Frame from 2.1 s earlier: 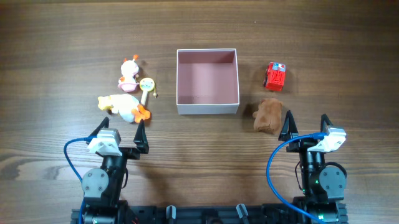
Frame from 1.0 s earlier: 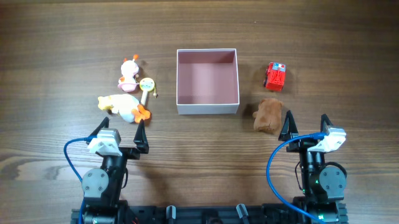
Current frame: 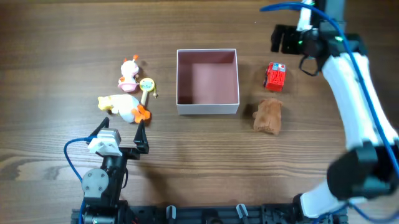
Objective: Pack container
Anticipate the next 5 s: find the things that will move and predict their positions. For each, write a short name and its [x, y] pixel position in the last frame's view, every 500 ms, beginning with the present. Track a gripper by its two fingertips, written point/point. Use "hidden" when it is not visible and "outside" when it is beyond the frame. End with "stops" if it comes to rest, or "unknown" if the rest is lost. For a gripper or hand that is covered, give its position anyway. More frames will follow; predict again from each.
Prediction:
red toy truck: [275, 77] [275, 77] [275, 77] [277, 77] [271, 59] [244, 59] [214, 62] [211, 71] [217, 77] [219, 81] [220, 84]
robot's right gripper: [273, 38]/[304, 40] [268, 64]/[296, 73] [266, 79]/[290, 83] [269, 80]/[286, 82] [270, 61]/[289, 61] [241, 59]/[261, 56] [202, 62]/[220, 59] [201, 74]/[218, 72] [209, 72]/[226, 71] [209, 73]/[226, 72] [206, 74]/[229, 71]

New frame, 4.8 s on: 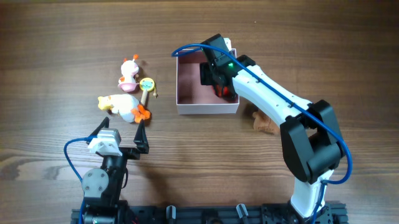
red toy truck: [220, 83] [220, 85] [220, 86] [221, 85] [224, 83] [226, 81] [228, 82] [229, 82] [229, 81] [229, 77] [229, 75]
robot's right gripper: [206, 74]/[229, 72] [208, 65]/[223, 59] [219, 61]/[219, 61] [209, 77]/[209, 77] [216, 75]/[216, 75] [220, 70]/[220, 70] [221, 69]/[221, 69] [229, 80]/[229, 80] [227, 90]/[228, 90] [233, 92]/[233, 92] [230, 89]/[230, 89]

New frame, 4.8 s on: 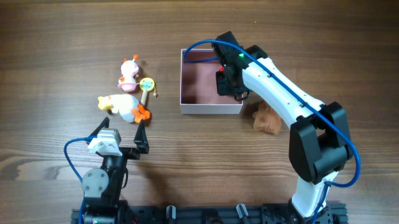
brown plush animal: [268, 116] [268, 116] [268, 116] [268, 116] [268, 116] [268, 116] [268, 116] [268, 116] [269, 115] [270, 110] [242, 81]
robot's right gripper: [230, 89]/[230, 89] [229, 87]/[230, 87] [230, 82]/[230, 82] [231, 79]/[231, 79] [230, 86]/[232, 85] [229, 75]/[247, 74] [265, 99]/[293, 107] [264, 115]/[280, 119] [266, 116]/[278, 119] [274, 110]/[276, 110] [259, 78]/[261, 76]

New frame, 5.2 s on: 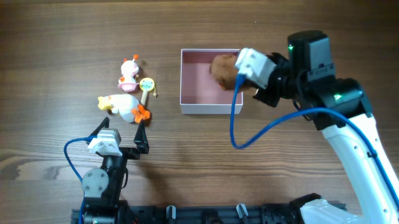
brown plush animal: [231, 72] [221, 83] [218, 86] [219, 90] [220, 94] stops
robot's left gripper: [108, 118]/[141, 120] [108, 118]/[141, 120] [108, 118]/[141, 120] [108, 118]/[141, 120] [108, 118]/[141, 120] [108, 118]/[141, 120] [108, 118]/[141, 120] [108, 118]/[141, 120] [108, 118]/[141, 120] [101, 115]/[135, 115] [129, 99]/[157, 95]
robot's right gripper: [243, 76]/[244, 73] [231, 83]/[232, 80] [227, 85]/[228, 83] [229, 90]/[229, 88] [228, 95]/[229, 90] [225, 100]/[231, 82] [245, 75]/[268, 66] [275, 74]/[308, 73] stops

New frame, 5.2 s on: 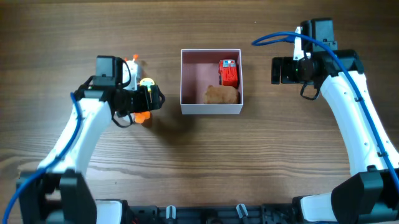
white plush duck: [124, 107] [117, 108] [117, 108] [117, 108] [117, 109] [118, 109] [120, 110] [126, 105] [131, 90] stops
robot's left gripper: [138, 106]/[164, 100] [125, 112]/[147, 93] [135, 97]/[155, 77] [103, 112]/[126, 91] [115, 109]/[118, 107] [110, 114]/[125, 102] [112, 119]/[125, 108] [130, 114]/[131, 114] [128, 93]/[129, 93] [133, 97]/[134, 96] [133, 99]/[134, 98]

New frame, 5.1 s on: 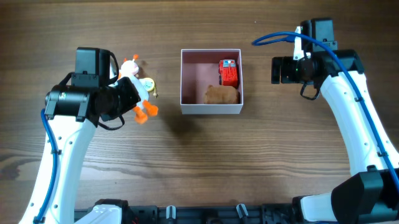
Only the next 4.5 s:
white plush duck: [133, 93] [151, 86] [187, 72] [198, 72] [194, 79] stops
robot's left gripper: [133, 99]/[134, 98] [140, 98]/[141, 98] [195, 77]/[196, 77] [199, 81]/[200, 81] [191, 91]/[192, 92] [186, 91]/[194, 93] [182, 91]/[198, 93] [183, 83]/[202, 86] [190, 79]/[196, 79] [192, 87]/[192, 87]

